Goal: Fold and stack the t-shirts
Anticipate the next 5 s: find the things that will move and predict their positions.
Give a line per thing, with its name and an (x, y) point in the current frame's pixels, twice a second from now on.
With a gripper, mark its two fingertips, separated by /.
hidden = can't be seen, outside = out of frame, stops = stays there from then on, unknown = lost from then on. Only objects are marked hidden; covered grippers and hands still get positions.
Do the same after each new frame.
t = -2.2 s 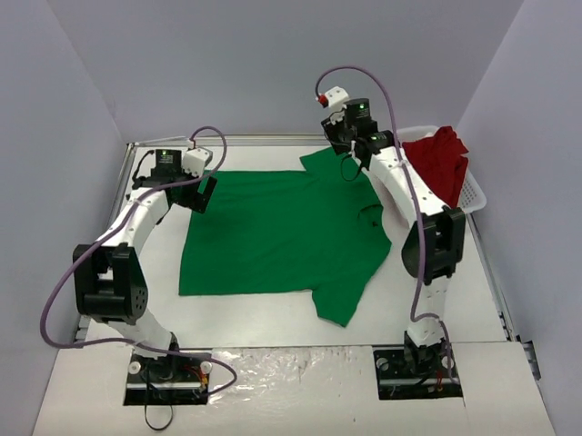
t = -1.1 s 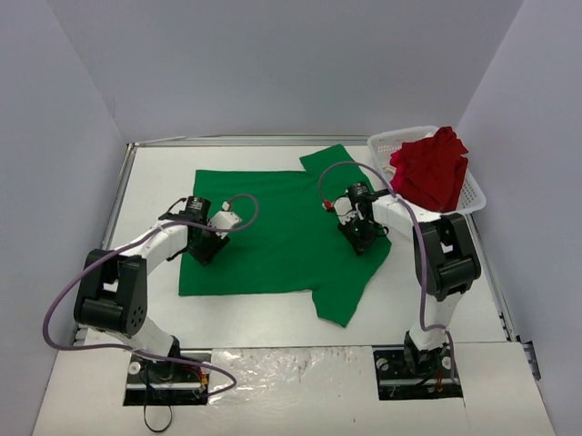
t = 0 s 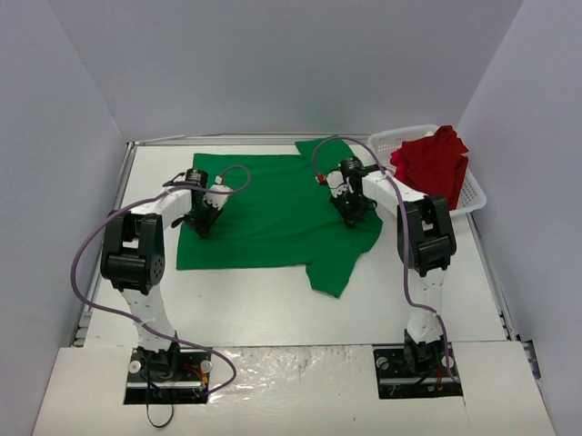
robot's left gripper: (202, 237)/(204, 238) (180, 220)/(197, 231) (166, 251)/(186, 263) (161, 252)/(181, 263) stops
robot's right gripper: (349, 228)/(349, 228) (354, 230)/(360, 225) (356, 270)/(360, 262) (342, 291)/(344, 281) (336, 294)/(338, 286) (337, 288)/(337, 288) (333, 263)/(333, 263) (325, 234)/(325, 233) (321, 222)/(326, 214) (327, 222)/(327, 222) (313, 240)/(313, 238)

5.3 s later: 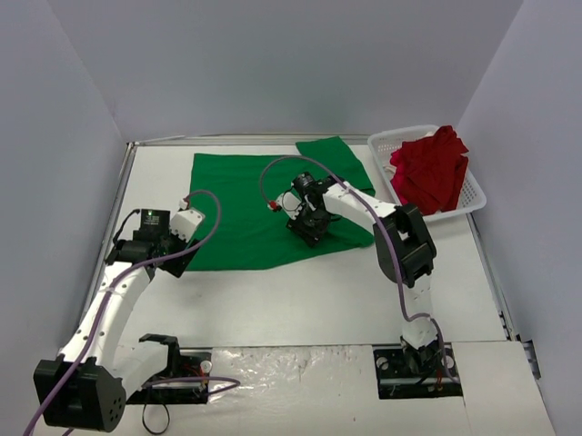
robot's right gripper: (311, 247)/(314, 242) (305, 230)/(309, 223) (309, 231)/(313, 225) (314, 227)/(316, 224) (314, 224)/(317, 219) (317, 220)/(318, 218) (314, 223)/(316, 220) (314, 224)/(316, 222) (316, 224)/(316, 224) (323, 213)/(323, 213) (346, 243)/(346, 243)

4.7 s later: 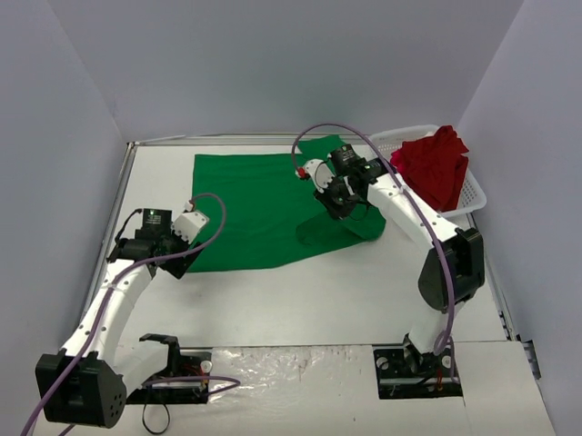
green t-shirt: (280, 206) (281, 208) (282, 208) (282, 208) (282, 208) (280, 211) (280, 218) (281, 217) (282, 213) stops
robot's left gripper: (159, 252)/(180, 266) (173, 255)/(188, 275) (181, 263)/(192, 283) (188, 268)/(194, 278) (192, 271)/(192, 271) (189, 271)/(189, 271) (183, 273)/(183, 273) (184, 275)/(184, 275) (184, 247)/(184, 247) (188, 243)/(188, 243) (187, 247)/(189, 249)
robot's right gripper: (332, 219)/(332, 219) (352, 252)/(352, 252) (354, 258)/(354, 258) (355, 260)/(355, 260) (356, 260)/(356, 260) (365, 260)/(365, 260) (368, 267)/(368, 267) (362, 251)/(362, 251) (350, 213)/(350, 213) (346, 201)/(346, 201) (344, 199)/(344, 199)

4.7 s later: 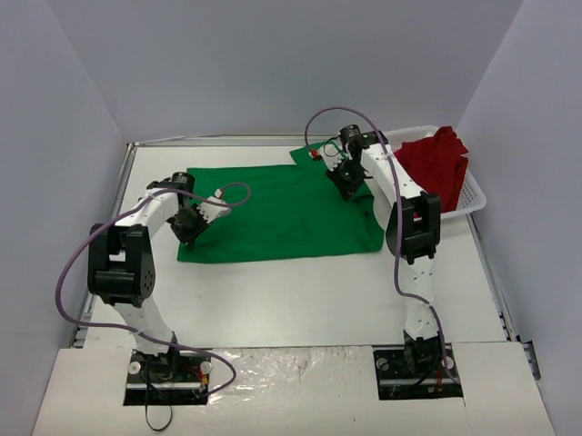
green t-shirt: (282, 209) (282, 209) (282, 209) (282, 209) (282, 209) (282, 209) (282, 209) (282, 209) (283, 207) (284, 208) (287, 234)
robot's left gripper: (189, 246)/(189, 246) (185, 244)/(188, 248) (180, 231)/(187, 240) (180, 236)/(183, 239) (182, 261)/(184, 264) (182, 262)/(183, 264) (182, 262)/(182, 262) (182, 262)/(182, 262) (176, 253)/(176, 253) (165, 250)/(165, 250) (163, 271)/(164, 273)
robot's right gripper: (344, 200)/(344, 200) (346, 198)/(346, 198) (348, 198)/(358, 188) (362, 214)/(372, 204) (368, 236)/(379, 226) (367, 243)/(377, 233) (372, 252)/(381, 243) (375, 254)/(377, 252) (384, 238)/(384, 238) (392, 237)/(392, 237) (399, 271)/(404, 265)

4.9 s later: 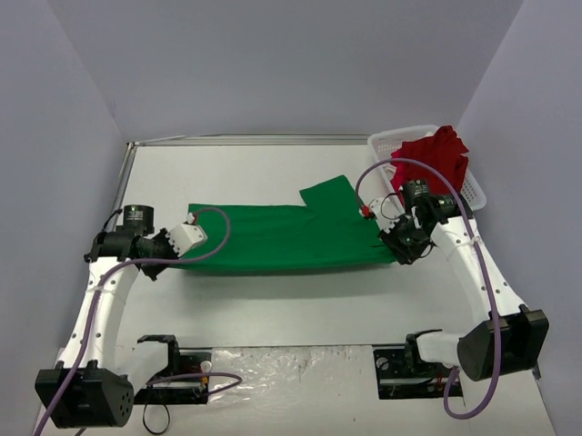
green t-shirt: (287, 233) (287, 242) (286, 252) stops
robot's left gripper: (163, 268)/(163, 268) (165, 284)/(167, 288) (173, 222)/(182, 228) (173, 194)/(182, 195) (183, 204)/(190, 204) (185, 208)/(192, 209) (191, 210)/(195, 211) (194, 212)/(194, 212) (195, 217)/(195, 217) (190, 205)/(190, 205) (193, 205)/(193, 205)
robot's right gripper: (400, 262)/(401, 261) (400, 282)/(410, 266) (371, 218)/(383, 205) (354, 207)/(365, 197) (353, 211)/(363, 203) (353, 213)/(363, 205) (353, 215)/(362, 208) (355, 215)/(362, 209) (350, 191)/(359, 184) (341, 183)/(352, 179) (341, 178)/(351, 175)

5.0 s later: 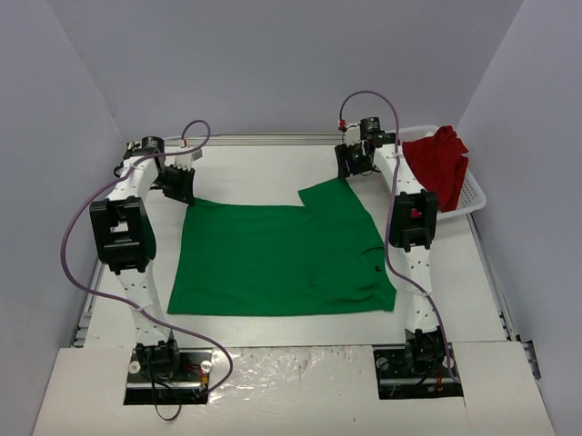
green t-shirt: (286, 253) (286, 253) (286, 253) (285, 253) (285, 253) (284, 254) (283, 260) (283, 269) (282, 275) stops
robot's left gripper: (193, 205)/(193, 205) (195, 206)/(195, 206) (195, 206)/(195, 206) (195, 206)/(195, 206) (194, 202)/(194, 202) (191, 203)/(191, 203) (188, 221)/(188, 221) (183, 231)/(183, 231) (185, 242)/(185, 242) (186, 252)/(186, 253) (186, 265)/(188, 269)
robot's right gripper: (341, 178)/(351, 175) (342, 179)/(345, 179) (339, 180)/(342, 179) (341, 180)/(341, 180) (346, 182)/(346, 182) (354, 178)/(354, 178) (365, 189)/(365, 189) (371, 219)/(371, 219) (373, 234)/(373, 234) (371, 247)/(371, 247) (366, 265)/(370, 261)

